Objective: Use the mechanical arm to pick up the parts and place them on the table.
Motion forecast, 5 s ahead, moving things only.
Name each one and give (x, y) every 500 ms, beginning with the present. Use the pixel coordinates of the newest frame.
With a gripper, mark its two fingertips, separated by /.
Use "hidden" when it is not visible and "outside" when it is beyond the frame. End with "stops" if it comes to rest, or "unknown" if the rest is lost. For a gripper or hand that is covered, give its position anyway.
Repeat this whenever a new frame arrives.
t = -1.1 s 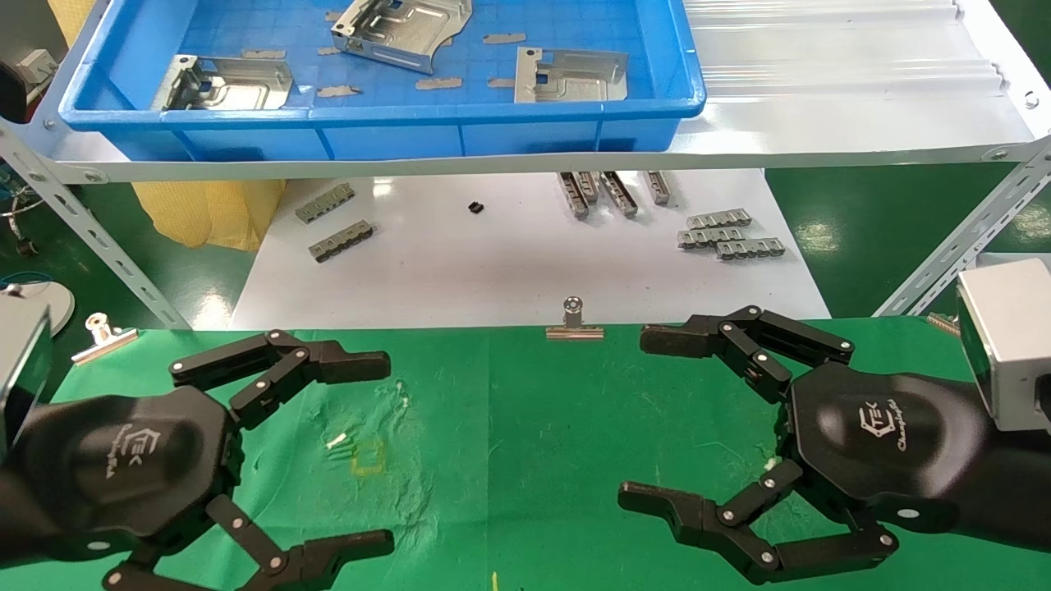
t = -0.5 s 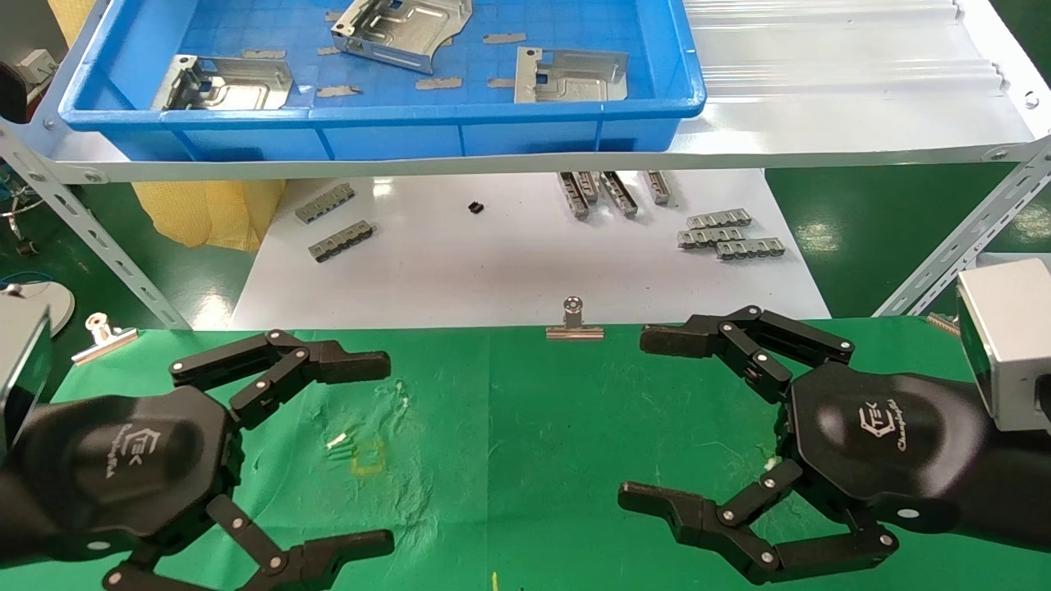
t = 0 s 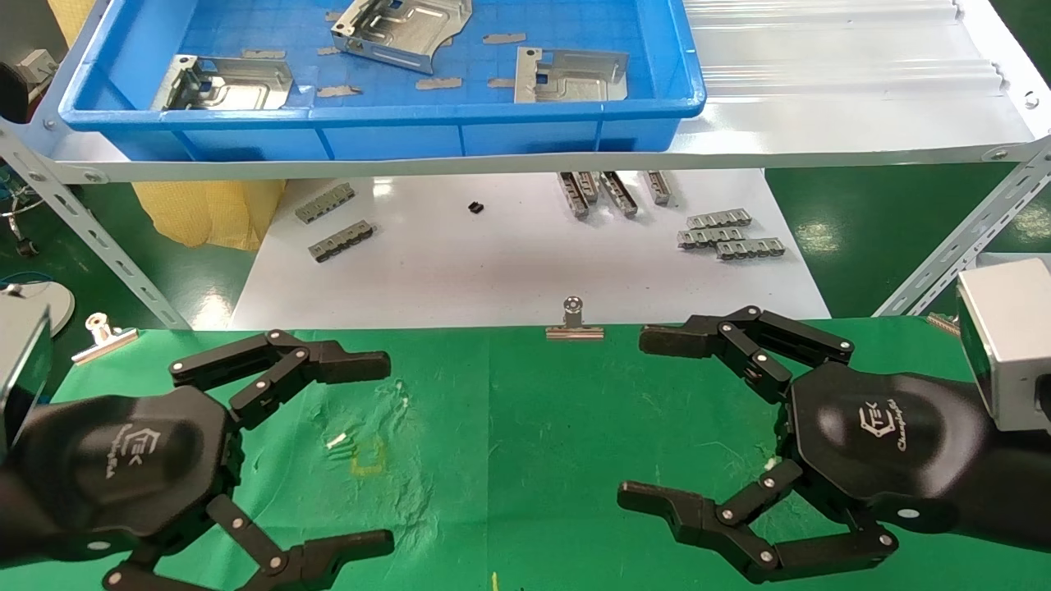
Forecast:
stamped metal bracket: (402, 26) (402, 26) (402, 26) (402, 26) (402, 26) (402, 26) (402, 26) (402, 26) (400, 24) (392, 59) (379, 152)
robot's left gripper: (389, 518)/(384, 373) (389, 518)/(384, 373) (389, 518)/(384, 373) (394, 493)/(387, 350) (433, 161)/(396, 72) outside outside (390, 4)/outside (383, 5)/outside outside (383, 26)/(376, 14)
robot's right gripper: (629, 492)/(639, 337) (621, 478)/(630, 345) (607, 441)/(613, 371) (604, 414)/(605, 394) (604, 408)/(604, 400) (604, 408)/(604, 400) (604, 408)/(604, 400) (604, 419)/(606, 389) (610, 455)/(619, 361) (624, 484)/(634, 342) (630, 493)/(640, 337)

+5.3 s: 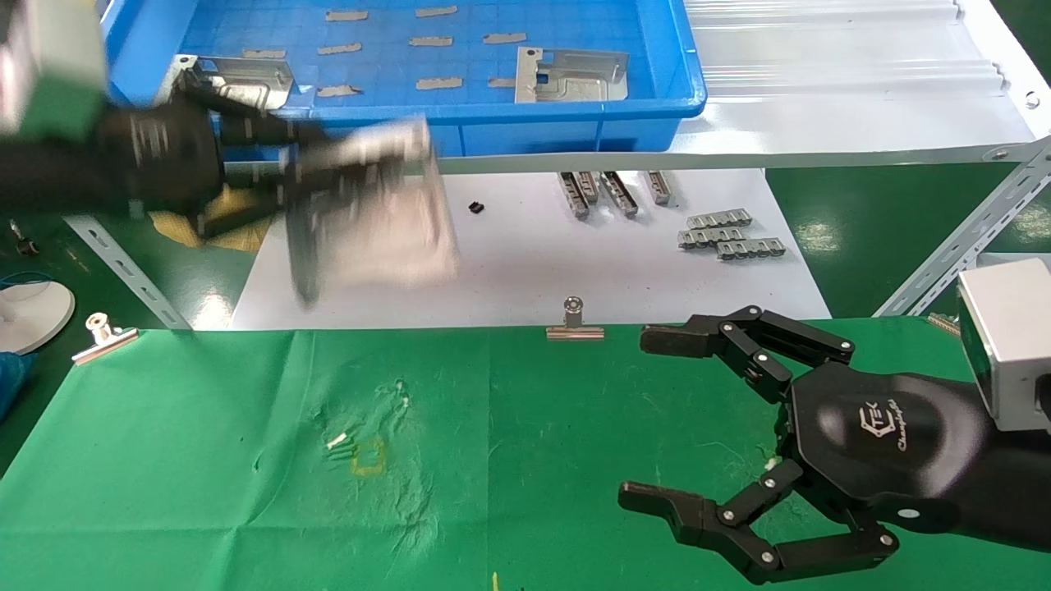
stamped metal bracket: (371, 209) (366, 345) (362, 453) stops
robot's left gripper: (364, 191)/(361, 177) (360, 393)/(361, 381) (368, 407)/(369, 395) (383, 428)/(383, 400) (384, 444)/(378, 387) (386, 436)/(375, 361) (390, 419)/(374, 336) (390, 423)/(374, 327) (389, 474)/(379, 350) (388, 536)/(386, 383) (388, 526)/(385, 378)

